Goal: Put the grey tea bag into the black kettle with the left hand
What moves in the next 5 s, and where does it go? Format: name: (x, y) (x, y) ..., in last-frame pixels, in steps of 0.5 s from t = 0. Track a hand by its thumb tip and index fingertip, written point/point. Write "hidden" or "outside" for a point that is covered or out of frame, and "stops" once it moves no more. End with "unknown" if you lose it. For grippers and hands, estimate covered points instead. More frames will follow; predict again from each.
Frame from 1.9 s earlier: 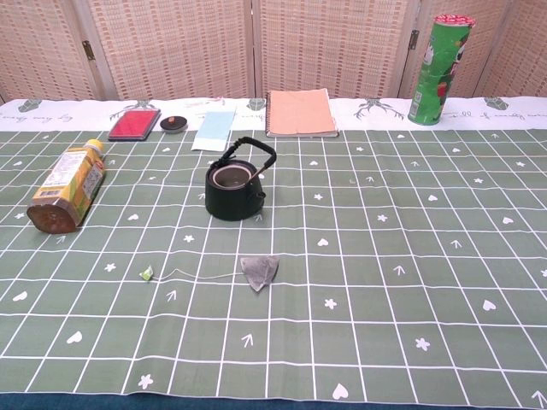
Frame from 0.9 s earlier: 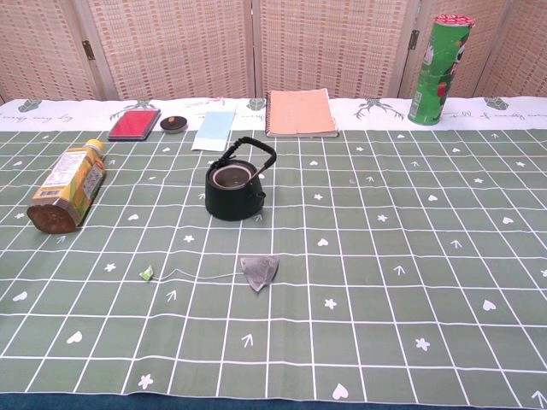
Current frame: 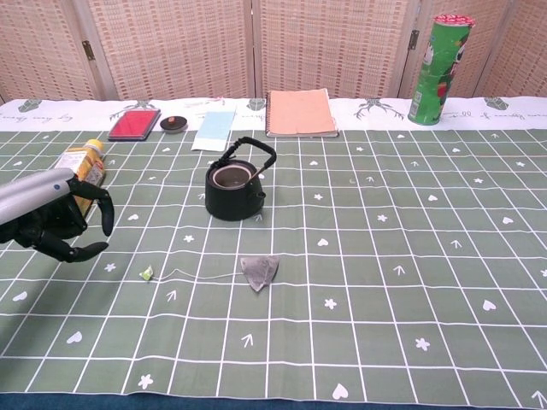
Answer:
grey tea bag: (260, 271) (260, 271) (260, 271) (260, 271) (260, 271) (260, 271) (260, 271) (256, 270) (241, 269) (228, 263) (171, 196)
left robot hand: (106, 245)/(108, 234) (128, 264)/(132, 253) (150, 274)/(156, 261) (150, 277)/(157, 264) (150, 278)/(156, 266) (149, 280)/(153, 270) (148, 278)/(149, 271) (143, 276)/(142, 269) (131, 254)/(127, 248) (148, 195)/(144, 189) (178, 114)/(175, 105)

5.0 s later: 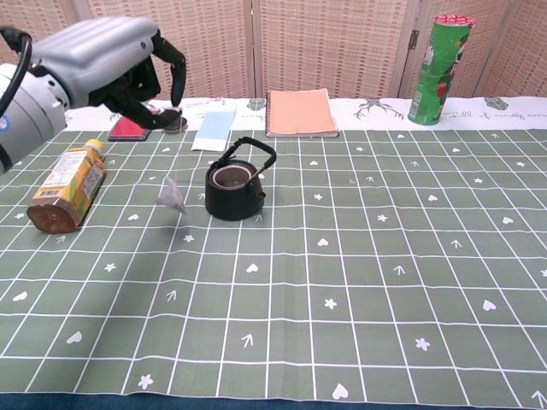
grey tea bag: (171, 196) (197, 183) (201, 164) (200, 189) (240, 184) (231, 165) (230, 167) stops
left robot hand: (178, 114)/(175, 105) (188, 78)/(184, 70) (199, 72)/(194, 64) (211, 94)/(208, 86) (222, 83)/(219, 75) (217, 71)/(214, 64) (212, 118)/(208, 111) (187, 185)/(183, 177) (168, 215)/(168, 212) (155, 217)/(178, 184) (159, 190)/(189, 142)

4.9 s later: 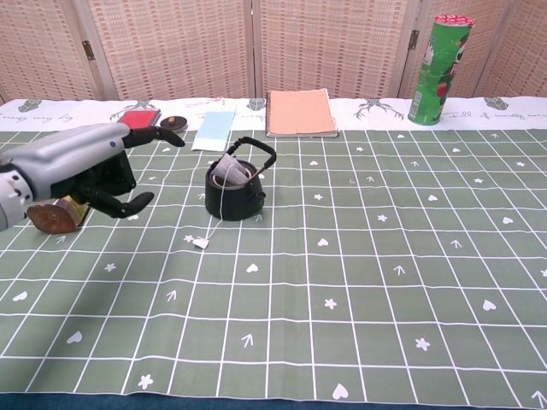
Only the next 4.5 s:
grey tea bag: (230, 171) (230, 171) (231, 171) (230, 172) (229, 170) (227, 180) (228, 184) stops
left robot hand: (152, 196)/(183, 144) (186, 168)/(215, 134) (225, 180)/(252, 143) (223, 198)/(255, 166) (208, 196)/(239, 163) (192, 208)/(226, 173) (201, 221)/(231, 185) (210, 203)/(243, 167) (156, 124)/(193, 77) outside

